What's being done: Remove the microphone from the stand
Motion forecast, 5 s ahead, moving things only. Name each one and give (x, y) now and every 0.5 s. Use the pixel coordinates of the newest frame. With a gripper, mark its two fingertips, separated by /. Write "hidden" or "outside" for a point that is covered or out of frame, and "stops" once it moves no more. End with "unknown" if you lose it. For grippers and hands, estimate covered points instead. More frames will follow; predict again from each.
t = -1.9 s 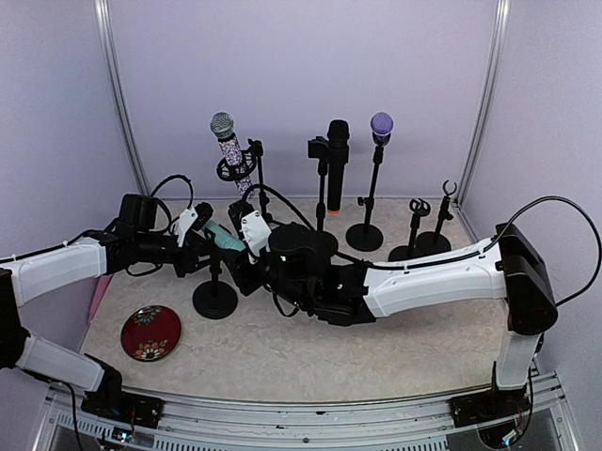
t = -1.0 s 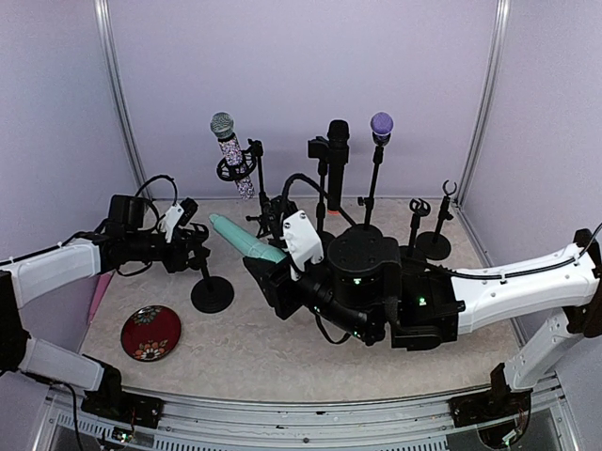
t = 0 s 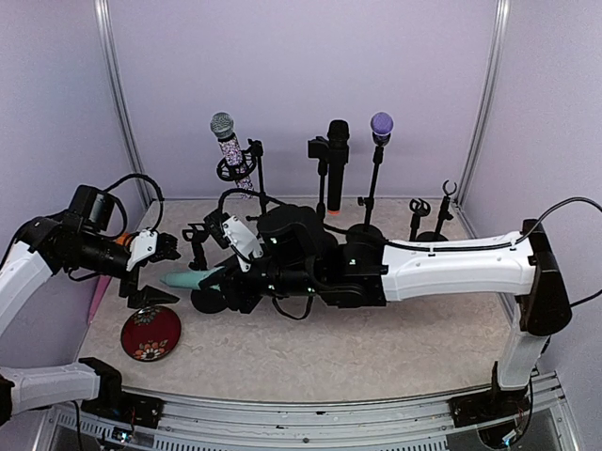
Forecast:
teal microphone: (196, 280) (165, 279) (142, 269) (121, 260) (111, 280) (106, 292) stops
short black clip stand: (206, 271) (206, 271) (206, 271) (206, 271) (206, 271) (206, 271) (231, 269) (308, 260) (376, 250) (397, 245) (397, 245)
short black clip stand: (412, 239) (412, 239) (412, 239) (412, 239) (412, 239) (412, 239) (412, 239) (412, 239) (419, 237) (426, 236) (426, 236)
robot's left gripper: (178, 257)/(176, 299) (175, 269)/(173, 297) (169, 274)/(169, 289) (119, 263)/(125, 272) (109, 286)/(117, 293) (102, 287)/(117, 302) (115, 241)/(137, 265) (133, 228)/(157, 251) (138, 231)/(162, 253) (139, 231)/(163, 253) (130, 216)/(157, 237)
robot's right gripper: (203, 284)/(217, 271) (173, 283)/(185, 271) (185, 277)/(211, 255) (206, 226)/(239, 206) (184, 239)/(213, 217) (188, 243)/(203, 230) (207, 239)/(216, 231) (304, 227)/(314, 220) (389, 210)/(401, 206) (394, 204)/(422, 196) (379, 141)/(419, 128)

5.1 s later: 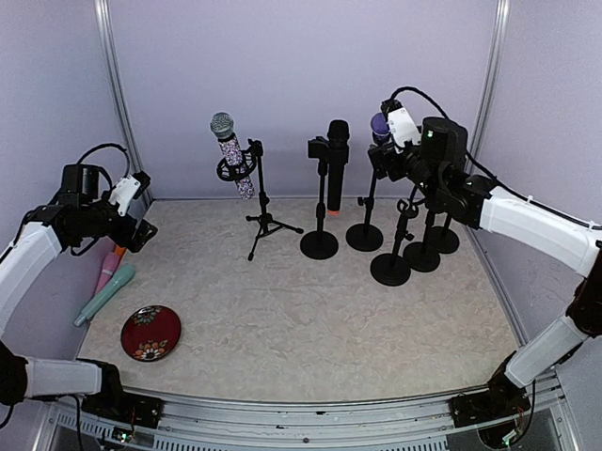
purple microphone: (381, 128) hidden hidden hidden hidden hidden hidden hidden hidden (219, 199) (227, 198)
telescoping black clip stand: (370, 197) (370, 197) (369, 199) (351, 221) (300, 244) (235, 260) (222, 265) (218, 269) (222, 270) (232, 269) (231, 267)
robot's left gripper: (128, 210)/(156, 231) (128, 207)/(155, 229) (135, 211)/(160, 235) (140, 218)/(164, 242) (147, 224)/(168, 248) (166, 203)/(180, 226) (203, 213)/(209, 229) (212, 218)/(213, 222) (222, 216)/(224, 221) (231, 218)/(232, 224) (233, 217)/(234, 223)
robot's right gripper: (371, 148)/(410, 131) (370, 126)/(401, 110) (362, 125)/(379, 115) (338, 136)/(356, 123) (282, 152)/(303, 135) (204, 175)/(222, 154) (183, 189)/(199, 166) (176, 193)/(193, 170) (194, 194)/(211, 172) (196, 206)/(212, 182) (202, 211)/(219, 184)

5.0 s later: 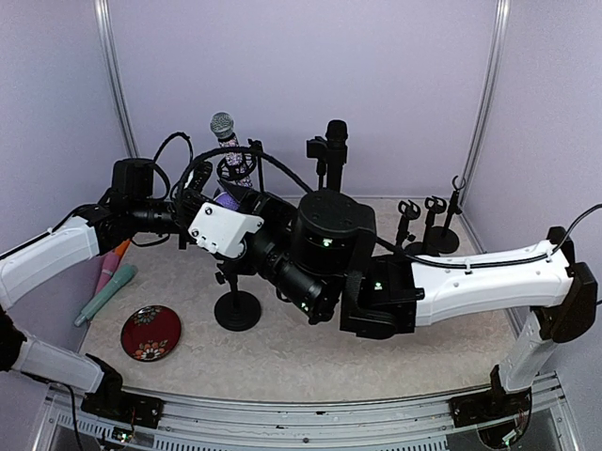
purple microphone: (225, 202) (278, 110) (237, 176) (190, 231) (170, 234) (155, 242) (124, 282) (121, 298) stops
robot's left gripper: (233, 217)/(234, 223) (220, 208)/(228, 226) (162, 215)/(171, 253) (164, 233)/(164, 273) (169, 247)/(168, 263) (132, 254)/(137, 264) (114, 297)/(120, 305) (105, 296)/(118, 310) (117, 263)/(131, 283) (137, 258)/(150, 280) (136, 255)/(149, 278)
robot's right gripper: (202, 211)/(219, 184) (254, 96)/(292, 71) (222, 168)/(246, 146) (172, 235)/(188, 215) (161, 224)/(177, 208) (184, 221)/(222, 185) (232, 227)/(269, 198) (232, 269)/(260, 248) (226, 280)/(252, 276) (215, 284)/(235, 296) (208, 275)/(221, 291)

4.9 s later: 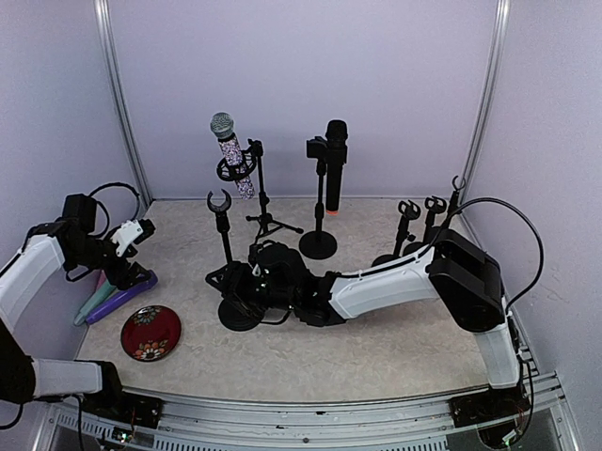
telescoping black clip stand: (231, 267) (233, 262) (245, 258) (267, 248) (269, 246) (269, 246) (269, 246) (269, 245) (265, 243) (266, 245) (268, 248)
robot's right gripper: (208, 279)/(223, 294) (214, 277)/(219, 283) (234, 277)/(237, 280) (260, 273)/(263, 274) (272, 255)/(285, 263) (265, 263)/(276, 267) (267, 269)/(272, 271) (270, 268)/(273, 269) (267, 266)/(270, 265) (275, 269)/(277, 267) (273, 277)/(276, 269)

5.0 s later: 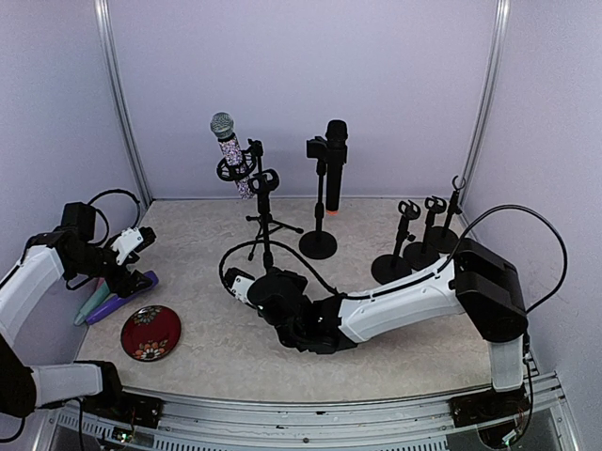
short black clip stand: (397, 245) (397, 245) (397, 245) (397, 245) (397, 245) (398, 247) (405, 252) stops
telescoping black clip stand: (268, 247) (269, 267) (269, 269) (276, 266) (318, 251) (347, 239) (379, 227) (390, 223) stops
robot's left gripper: (138, 260)/(151, 283) (138, 262)/(151, 285) (138, 257)/(150, 280) (138, 254)/(150, 278) (137, 250)/(149, 274) (137, 246)/(149, 270) (137, 247)/(149, 271) (135, 246)/(148, 271) (135, 246)/(148, 272) (135, 243)/(150, 274) (131, 246)/(148, 277)
robot's right gripper: (272, 276)/(275, 270) (278, 265)/(302, 247) (257, 256)/(293, 235) (260, 259)/(283, 242) (304, 241)/(315, 234) (351, 222)/(362, 216) (374, 212)/(385, 207) (378, 213)/(407, 201) (379, 160)/(416, 154) (337, 158)/(367, 145) (321, 161)/(346, 150)

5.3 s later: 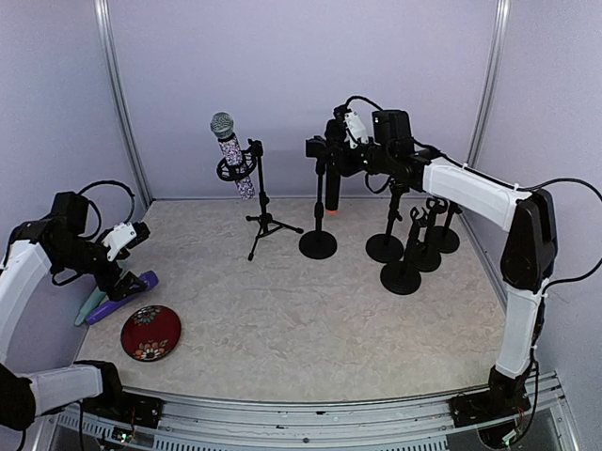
black microphone with orange end: (334, 166) (323, 182) (310, 204) (296, 226) (283, 237) (282, 238) (281, 239) (282, 239) (281, 237) (301, 184) (313, 150)
tall black clamp stand: (319, 201) (308, 217) (294, 243) (279, 270) (267, 277) stops
robot's left gripper: (128, 256)/(145, 287) (125, 254)/(142, 284) (143, 242)/(158, 270) (177, 222)/(187, 250) (202, 219)/(205, 251) (239, 199)/(238, 235) (259, 209)/(250, 243) (260, 215)/(254, 234) (262, 222)/(256, 240) (262, 223)/(258, 234) (266, 206)/(258, 240)
robot's right gripper: (322, 157)/(335, 151) (310, 169)/(325, 162) (303, 196)/(319, 189) (275, 218)/(290, 206) (260, 233)/(282, 210) (269, 207)/(288, 188) (265, 215)/(283, 192) (264, 220)/(276, 204) (265, 220)/(277, 204) (269, 198)/(281, 182) (343, 86)/(354, 75)

